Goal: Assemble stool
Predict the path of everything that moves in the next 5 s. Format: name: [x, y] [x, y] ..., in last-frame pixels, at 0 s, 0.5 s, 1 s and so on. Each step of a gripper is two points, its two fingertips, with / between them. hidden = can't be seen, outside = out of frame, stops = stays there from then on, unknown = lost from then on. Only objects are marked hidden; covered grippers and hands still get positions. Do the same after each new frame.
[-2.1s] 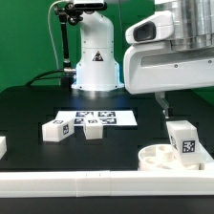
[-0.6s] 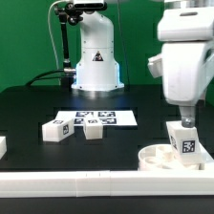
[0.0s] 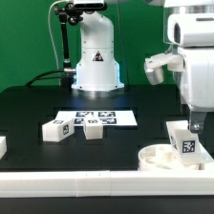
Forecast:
white stool leg: [185, 144] [184, 144] [183, 144] [183, 144] [186, 142] [188, 142] [189, 142] [190, 142] [193, 142] [195, 143] [195, 143]
gripper: [194, 128]/[188, 114] [195, 138]/[186, 123] [190, 137]/[184, 127] [187, 136]/[187, 128] [181, 135]/[193, 129] [181, 134]/[200, 130] [180, 133]/[201, 132] [180, 131]/[201, 133] [183, 130]/[201, 134] [188, 128]/[197, 134] [193, 129]/[194, 135]

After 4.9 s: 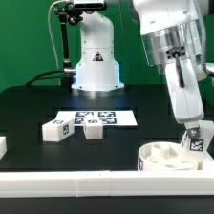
gripper: [192, 129]/[195, 135] [193, 125]/[196, 137] [167, 108]/[182, 118] [166, 109]/[182, 119] [144, 113]/[168, 121] [132, 119]/[168, 121] [123, 125]/[160, 124] [105, 127]/[141, 127] [92, 129]/[127, 129] [84, 131]/[118, 130] [84, 130]/[116, 128]

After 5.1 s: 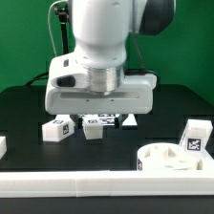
white stool leg: [93, 127] [93, 127] [93, 127] [93, 127] [93, 127] hidden hidden hidden [102, 107] [104, 108] [107, 111]
gripper: [83, 129]/[115, 128] [80, 126]/[111, 125] [75, 128]/[106, 127] [74, 127]/[105, 126] [75, 128]/[105, 127] [76, 132]/[105, 130] [81, 132]/[104, 131] [86, 132]/[101, 132] [93, 113]/[109, 113] [93, 117]/[110, 116] [96, 112]/[114, 111]

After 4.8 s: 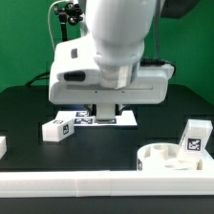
white stool leg: [106, 109] [108, 113] [112, 115] [119, 114] [140, 118] [146, 121] [151, 125] [156, 128] [160, 131] [161, 133] [159, 135]
gripper: [95, 113]/[113, 113] [96, 116]/[114, 115] [104, 107]/[124, 106] [106, 105]/[126, 105] [129, 106]/[150, 105] [130, 107]/[151, 107] [144, 111]/[166, 111] [147, 116]/[168, 115] [151, 118]/[172, 118] [151, 123]/[172, 122] [150, 125]/[170, 125]

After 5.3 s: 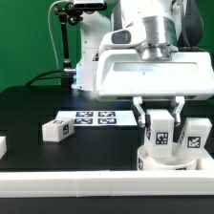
white stool leg: [159, 136] [157, 136] [155, 137] stops
gripper: [150, 125]/[170, 125] [150, 125]/[170, 125] [141, 125]/[179, 125] [132, 104]/[173, 103] [131, 100]/[172, 99] [130, 108]/[170, 104] [129, 107]/[171, 104] [128, 108]/[170, 105] [131, 116]/[173, 114] [131, 126]/[173, 125] [142, 126]/[165, 125]

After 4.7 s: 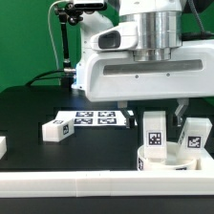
white stool leg: [193, 140] [193, 140] [193, 141] [195, 144] stops
white stool leg: [155, 137] [154, 137] [155, 138] [155, 139] [157, 140] [160, 140] [162, 141] stops
gripper: [134, 127]/[172, 125] [143, 126]/[164, 126] [142, 125]/[163, 127] [141, 126]/[156, 128] [145, 125]/[155, 129] [150, 125]/[152, 130] [160, 126]/[155, 131] [160, 117]/[157, 126] [154, 116]/[168, 124] [149, 117]/[183, 119] [144, 120]/[184, 117]

